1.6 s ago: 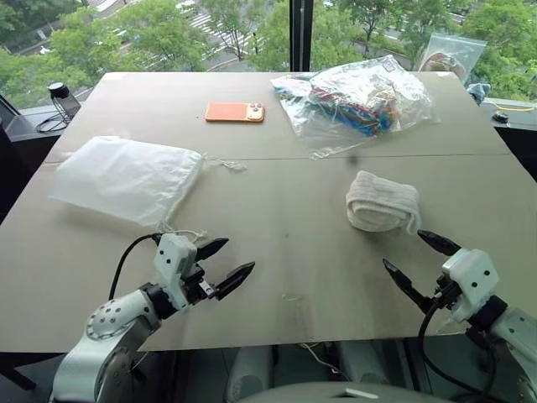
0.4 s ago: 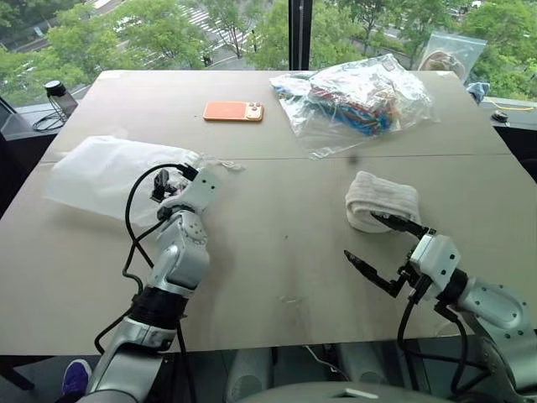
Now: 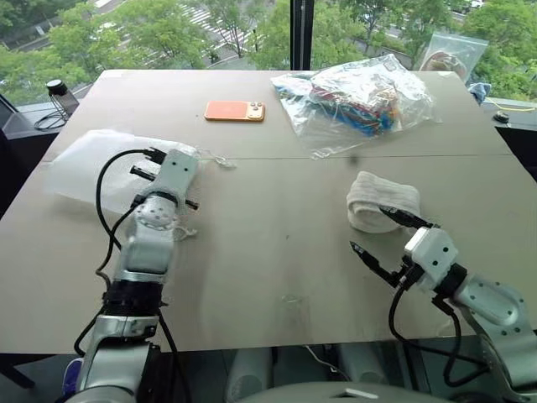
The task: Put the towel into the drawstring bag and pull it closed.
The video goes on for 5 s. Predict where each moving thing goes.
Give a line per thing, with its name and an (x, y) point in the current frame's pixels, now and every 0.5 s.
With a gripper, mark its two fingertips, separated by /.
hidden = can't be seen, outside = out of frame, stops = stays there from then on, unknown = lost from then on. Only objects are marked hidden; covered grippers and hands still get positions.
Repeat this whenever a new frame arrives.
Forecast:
white drawstring bag: (117, 173) (171, 173) (226, 172) (244, 171) (257, 170) (270, 169) (258, 152) (242, 129) (236, 114) (244, 107) (243, 122)
rolled cream towel: (383, 203) (380, 205) (377, 207) (358, 211) (328, 216) (298, 222) (294, 200) (291, 181) (292, 169) (295, 165) (291, 167)
left gripper: (132, 170)/(154, 184) (195, 171)/(207, 180) (258, 173)/(260, 175) (276, 173)/(277, 175) (287, 174)/(288, 176) (298, 175)/(299, 177) (309, 176)/(309, 178) (322, 175)/(323, 177) (319, 175)/(320, 177) (312, 187)/(313, 189) (324, 190)/(325, 193)
right gripper: (350, 242)/(378, 207) (359, 227)/(380, 202) (369, 211)/(381, 197) (352, 211)/(364, 199) (323, 214)/(337, 202) (294, 218)/(310, 206) (294, 198)/(307, 188) (294, 183)/(304, 173) (295, 171)/(304, 163) (300, 166)/(308, 158) (296, 166)/(304, 158)

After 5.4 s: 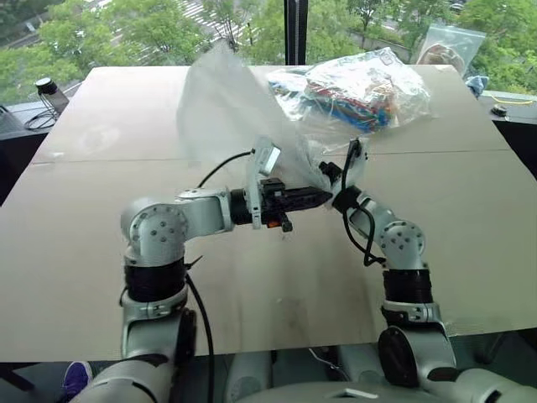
white drawstring bag: (243, 124) (246, 160) (253, 167) (238, 154) (242, 108) (262, 162) (255, 174) (234, 159) (231, 161) (242, 180) (243, 180)
rolled cream towel: (291, 163) (288, 201) (293, 206) (280, 199) (280, 164) (292, 196) (286, 204) (268, 188) (257, 180) (258, 194) (257, 194)
left gripper: (331, 194)/(332, 196) (310, 208)/(310, 211) (292, 189)/(293, 191) (294, 185)/(294, 187) (300, 194)/(301, 197) (297, 182)/(297, 185) (293, 177)/(294, 180) (291, 186)/(292, 189) (283, 191)/(284, 194) (275, 187)/(276, 190) (271, 187)/(272, 189)
right gripper: (298, 160)/(305, 152) (292, 206)/(307, 185) (295, 230)/(321, 211) (279, 207)/(291, 202) (286, 163)/(294, 157) (292, 200)/(317, 185) (301, 215)/(317, 200) (285, 192)/(293, 187) (277, 191)/(287, 180) (296, 209)/(313, 191) (306, 192)/(319, 182)

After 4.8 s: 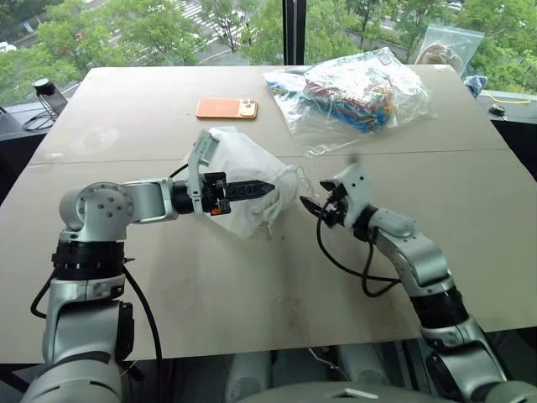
white drawstring bag: (243, 181) (242, 180) (242, 178) (242, 176) (241, 176) (241, 173) (247, 171) (258, 160) (270, 145) (281, 145) (296, 152)
rolled cream towel: (258, 194) (256, 195) (256, 191) (255, 187) (255, 186) (260, 190) (266, 186) (270, 172) (272, 146) (280, 153) (289, 180)
left gripper: (274, 186)/(275, 188) (266, 188)/(267, 190) (268, 182)/(268, 183) (269, 175)/(269, 177) (267, 171)/(267, 173) (245, 202)/(245, 204) (249, 217)/(262, 227) (250, 208)/(264, 218) (208, 136)/(210, 139) (157, 72)/(160, 75) (156, 99)/(161, 103)
right gripper: (300, 196)/(319, 182) (315, 185)/(318, 182) (302, 189)/(312, 183) (289, 194)/(306, 183) (314, 188)/(320, 184) (330, 185)/(333, 183) (332, 184)/(335, 181) (339, 168)/(343, 165) (373, 99)/(379, 94) (432, 51)/(441, 45) (473, 95)/(483, 89)

